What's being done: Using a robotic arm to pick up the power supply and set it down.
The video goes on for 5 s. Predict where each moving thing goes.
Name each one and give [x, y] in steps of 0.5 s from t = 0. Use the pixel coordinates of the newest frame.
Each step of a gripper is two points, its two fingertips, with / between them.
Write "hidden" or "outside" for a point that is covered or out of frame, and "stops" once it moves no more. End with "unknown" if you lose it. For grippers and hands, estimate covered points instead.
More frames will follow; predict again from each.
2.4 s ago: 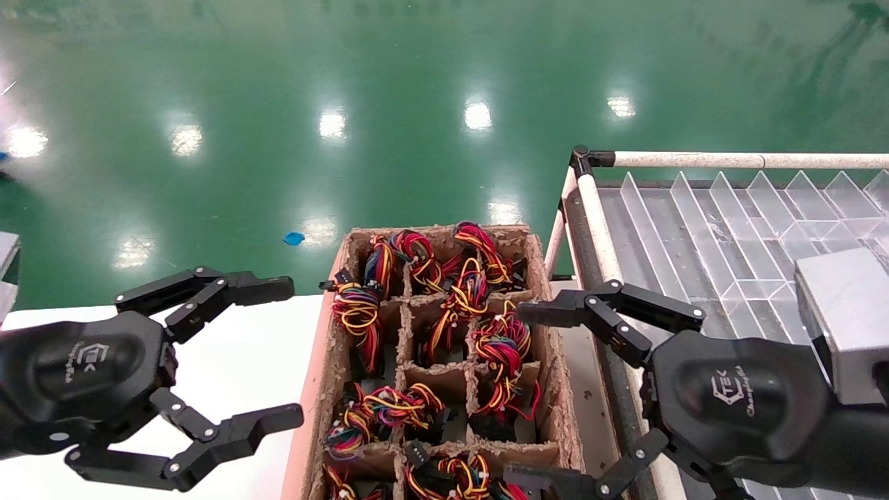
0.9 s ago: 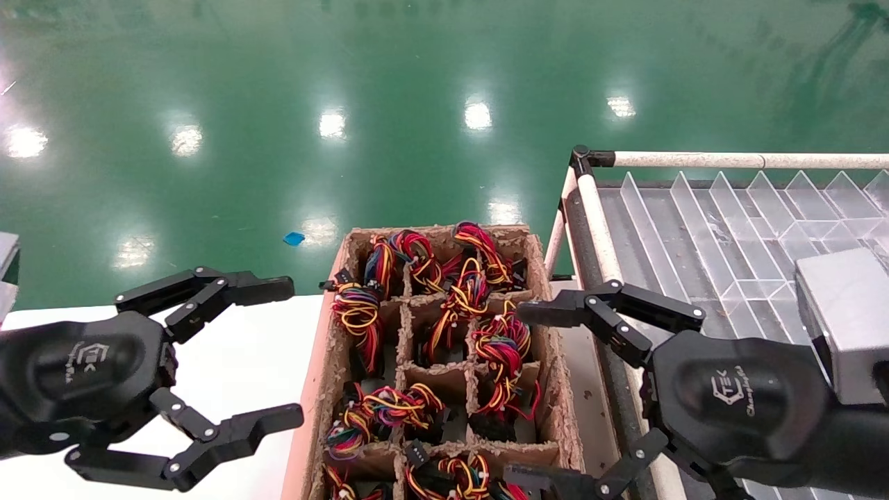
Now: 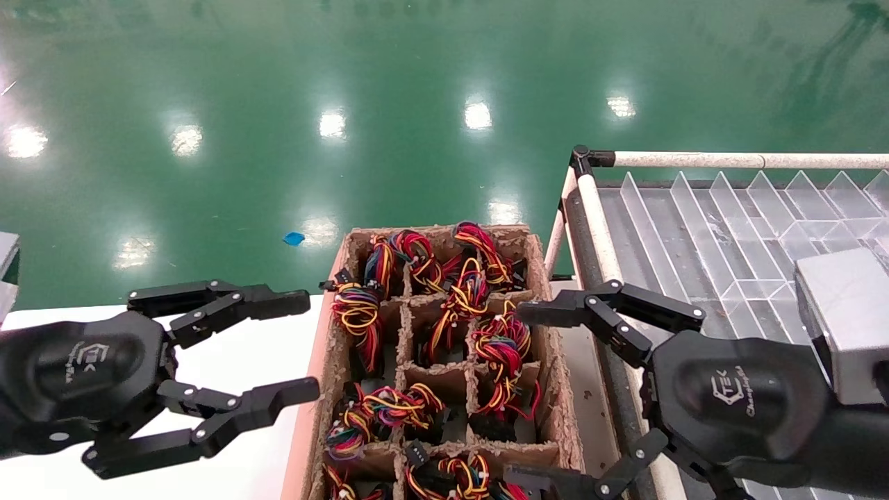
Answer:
grey power supply with coloured cables: [508, 397] [508, 397] [508, 397] [508, 397] [508, 397] [508, 397] [512, 392] [525, 336] [538, 157] [638, 135] [638, 149]
robot's left gripper: [311, 386]/[304, 297] [319, 356]/[316, 319] [320, 341]/[319, 332] stops
robot's right gripper: [533, 452]/[539, 330] [500, 377]/[522, 297] [473, 354]/[497, 295] [487, 373]/[506, 318] [494, 375]/[508, 334] [500, 361]/[504, 345] [501, 313]/[502, 305] [536, 158]/[539, 148] outside outside [678, 7]/[683, 2]

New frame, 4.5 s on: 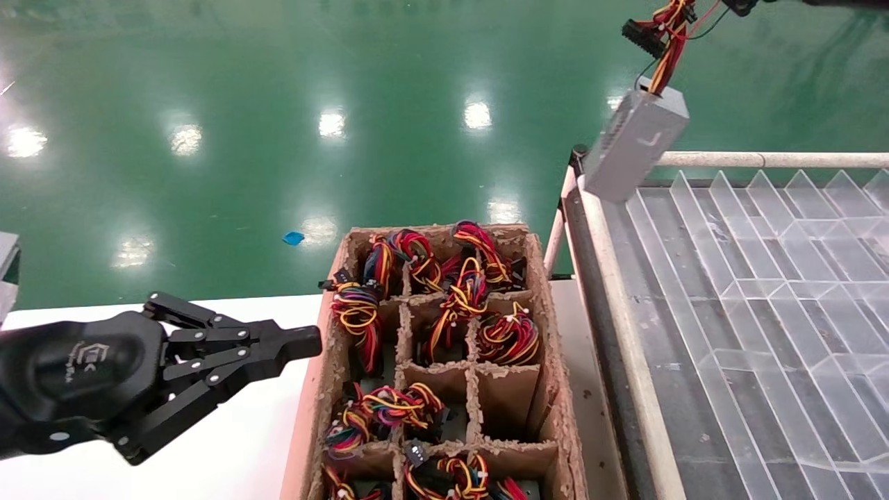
grey power supply with coloured cables: [638, 135] [638, 149] [643, 151] [633, 153] [626, 169] [626, 169] [623, 169] stops
robot's left gripper: [320, 340]/[320, 334] [320, 340]/[320, 334] [320, 340]/[320, 334] [320, 340]/[320, 334] [320, 340]/[320, 334] [320, 340]/[320, 334] [320, 340]/[320, 334] [320, 340]/[320, 334] [320, 340]/[320, 333] [320, 352]/[317, 322] [313, 382]/[307, 300]
robot's right gripper: outside [678, 7]/[683, 2] [668, 17]/[673, 12] [640, 28]/[645, 23] [614, 59]/[618, 55] [606, 61]/[612, 54] [605, 53]/[623, 33] [598, 47]/[636, 11] [577, 80]/[623, 38] [556, 139]/[598, 90] [533, 275]/[560, 200]

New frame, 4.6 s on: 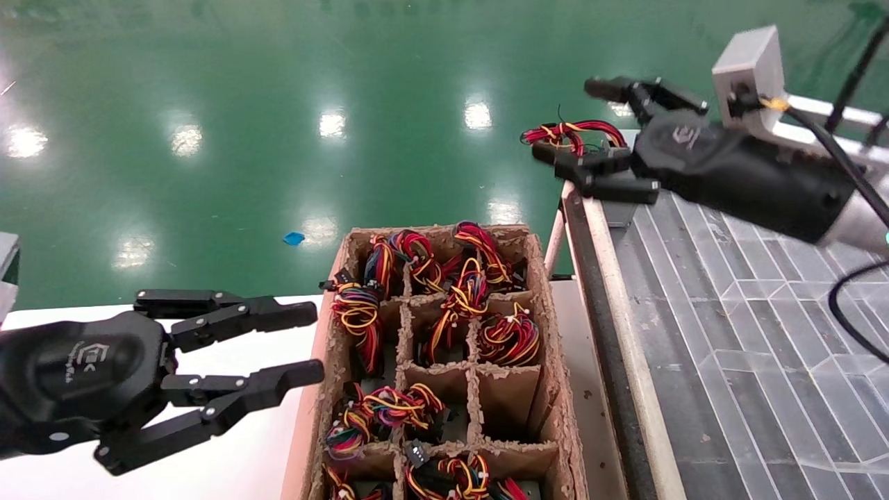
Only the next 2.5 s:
robot's left gripper: [319, 357]/[316, 318] [310, 387]/[304, 297] [300, 406]/[293, 286] stops
robot's right gripper: [552, 158]/[591, 105] [530, 319]/[552, 233] [533, 499]/[533, 360] [532, 473]/[535, 342] [531, 460]/[536, 334] [531, 457]/[536, 332]

